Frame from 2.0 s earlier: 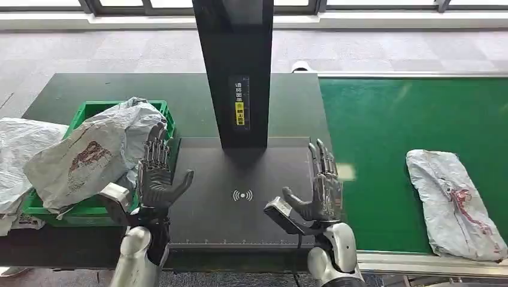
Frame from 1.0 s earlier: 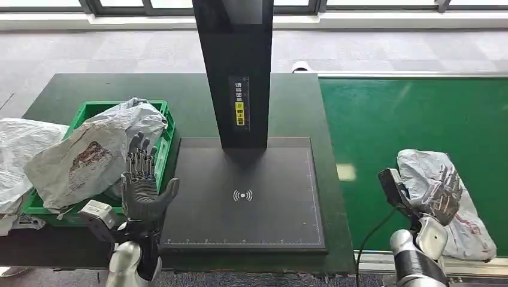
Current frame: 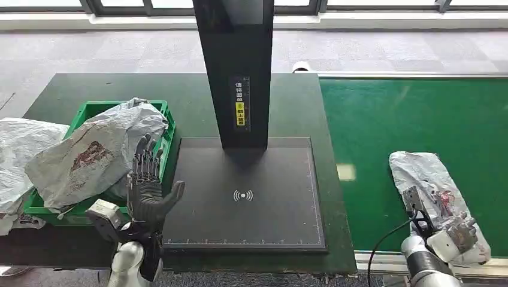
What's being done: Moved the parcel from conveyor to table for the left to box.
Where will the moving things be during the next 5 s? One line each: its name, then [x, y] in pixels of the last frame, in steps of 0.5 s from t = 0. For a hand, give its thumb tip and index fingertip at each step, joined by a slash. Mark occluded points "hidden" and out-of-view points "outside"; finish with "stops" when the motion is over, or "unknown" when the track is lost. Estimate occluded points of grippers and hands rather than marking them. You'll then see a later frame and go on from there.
white plastic parcel with red print: [438, 206] [412, 184] [386, 162] [360, 140] [289, 144] [260, 152] [260, 163] [260, 174] [260, 178] stops
left robot hand: [182, 182]/[153, 140] [182, 182]/[154, 141] [183, 182]/[154, 141] [183, 182]/[155, 142] [187, 185]/[160, 143] [188, 186]/[161, 143] [187, 185]/[160, 143] [187, 185]/[158, 143] [199, 186]/[165, 141] [258, 184]/[237, 133] [260, 195]/[254, 154]
right robot hand: [444, 224]/[466, 214] [424, 206]/[443, 196] [404, 188]/[421, 179] [384, 170]/[398, 161] [330, 166]/[340, 151] [303, 168]/[316, 145] [295, 172]/[314, 143] [287, 177]/[313, 140] [326, 175]/[344, 133] [349, 190]/[386, 121] [376, 200]/[395, 119]

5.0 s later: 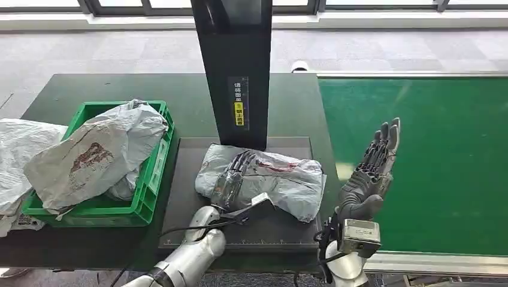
white plastic parcel with red print: [260, 178] [260, 178] [257, 177] [243, 172] [211, 130] [181, 94] [136, 83] [101, 74] [113, 99] [112, 126] [105, 134]
left robot hand: [260, 195]/[254, 154] [258, 196]/[259, 163] [257, 193]/[260, 171] [242, 182]/[243, 166] [197, 136]/[191, 120] [146, 119]/[136, 99] [98, 113]/[78, 97] [75, 96]/[57, 85] [100, 108]/[87, 98] [121, 119]/[108, 110] [121, 126]/[105, 121]
right robot hand: [376, 200]/[395, 119] [370, 199]/[396, 120] [340, 189]/[394, 120] [321, 181]/[397, 124] [323, 174]/[408, 128] [325, 174]/[410, 129] [325, 174]/[411, 129] [328, 174]/[414, 130] [327, 177]/[412, 131] stops

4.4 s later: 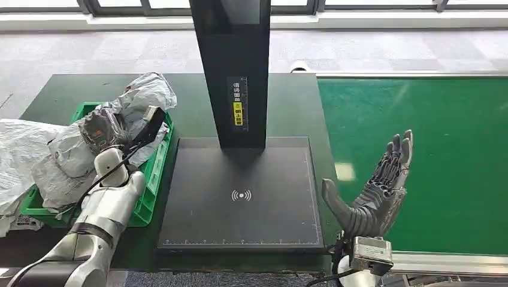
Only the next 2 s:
white plastic parcel with red print: [113, 124] [106, 133] [99, 141] [98, 144] [104, 140]
left robot hand: [121, 117]/[109, 108] [121, 125]/[106, 119] [121, 132]/[103, 130] [115, 134]/[88, 124] [97, 128]/[52, 92]

